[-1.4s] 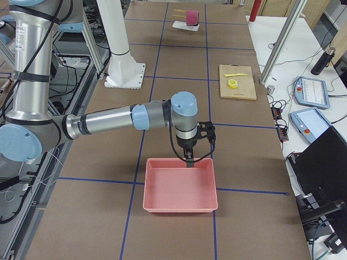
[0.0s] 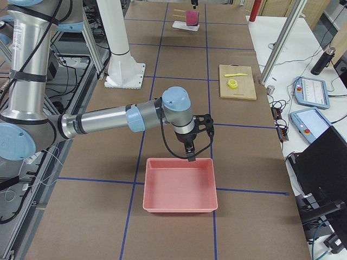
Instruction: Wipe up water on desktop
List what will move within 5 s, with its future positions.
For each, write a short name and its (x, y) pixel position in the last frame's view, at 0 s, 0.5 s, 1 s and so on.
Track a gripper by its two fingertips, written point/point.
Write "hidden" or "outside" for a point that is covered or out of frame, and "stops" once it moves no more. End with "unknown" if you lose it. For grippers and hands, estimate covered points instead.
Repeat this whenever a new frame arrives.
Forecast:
pink cloth: (192, 18) (192, 18) (192, 18) (195, 16) (200, 11) (205, 8) (209, 10) (210, 20) (208, 30) (205, 38) (201, 43)
robot's left gripper: (197, 5)/(194, 9) (195, 11)/(193, 13) (194, 12)/(193, 13) (193, 13)/(193, 13) (196, 7)/(196, 7) (206, 0)/(206, 1) (210, 2)/(210, 2) (211, 12)/(212, 12) (210, 23)/(211, 23) (208, 34)/(208, 34) (204, 37)/(204, 37)
robot's right gripper: (190, 142)/(193, 159) (190, 142)/(193, 160) (190, 142)/(193, 160) (190, 142)/(193, 159) (191, 140)/(194, 157) (194, 131)/(198, 148) (198, 112)/(206, 127) (200, 91)/(210, 102) (200, 72)/(210, 81) (195, 61)/(204, 68) (189, 55)/(197, 61)

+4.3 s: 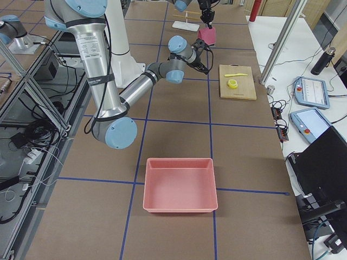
pink cloth: (207, 36) (203, 41) (198, 45) (193, 46) (193, 47) (192, 47) (192, 52) (190, 63) (193, 70) (199, 71) (204, 77)
robot's left gripper: (210, 30)/(210, 30) (205, 37)/(206, 36) (202, 38)/(202, 37) (196, 39)/(196, 39) (195, 39)/(195, 39) (195, 39)/(195, 39) (195, 39)/(195, 39) (194, 39)/(197, 38) (202, 31)/(206, 29) (211, 19)/(211, 21) outside/(213, 5)
robot's right gripper: (198, 65)/(207, 73) (191, 57)/(199, 63) (188, 54)/(196, 60) (189, 54)/(197, 59) (190, 56)/(196, 59) (192, 57)/(195, 59) (193, 58)/(194, 59) (194, 59)/(195, 59) (198, 59)/(198, 59) (205, 63)/(205, 63) (212, 70)/(212, 71)

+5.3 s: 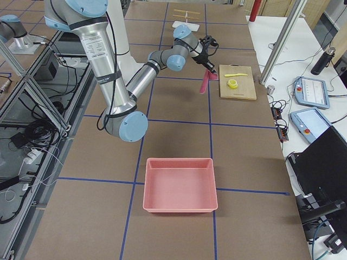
pink cloth: (207, 80) (205, 93) (203, 102) (201, 103) (199, 104) (199, 98) (199, 89) (199, 82) (198, 95) (197, 108) (196, 104)
robot's right gripper: (215, 75)/(215, 75) (215, 84)/(215, 84) (206, 101)/(206, 101) (197, 111)/(197, 111) (198, 103)/(198, 103) (193, 83)/(193, 83) (195, 69)/(195, 69) (194, 86)/(194, 86) (193, 111)/(193, 111) (194, 121)/(194, 121) (191, 95)/(191, 95)

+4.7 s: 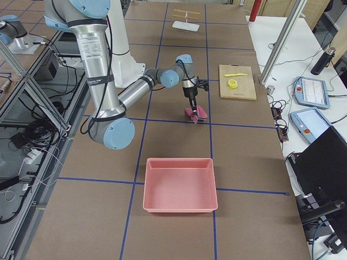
pink cloth: (197, 114) (195, 97) (193, 80) (190, 85) (189, 101) (191, 109) (195, 109) (198, 111) (187, 135) (176, 159) (164, 183)
robot's right gripper: (195, 110)/(195, 111) (187, 83)/(187, 83) (189, 69)/(189, 69) (186, 85)/(186, 86) (184, 110)/(184, 110) (189, 125)/(189, 125) (198, 103)/(198, 103) (197, 113)/(197, 113) (183, 152)/(183, 152) (168, 177)/(168, 177) (160, 181)/(161, 182)

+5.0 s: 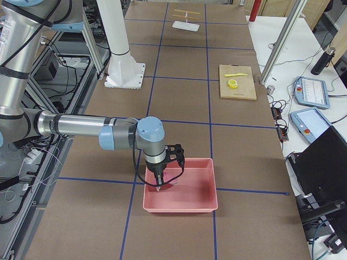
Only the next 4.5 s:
pink cloth: (164, 183) (167, 191) (168, 194) stops
robot's right gripper: (160, 181)/(161, 182) (159, 173)/(162, 189) (164, 171)/(167, 189) (165, 173)/(168, 191) (172, 175)/(174, 194) (177, 173)/(177, 191) (177, 171)/(177, 190) stops

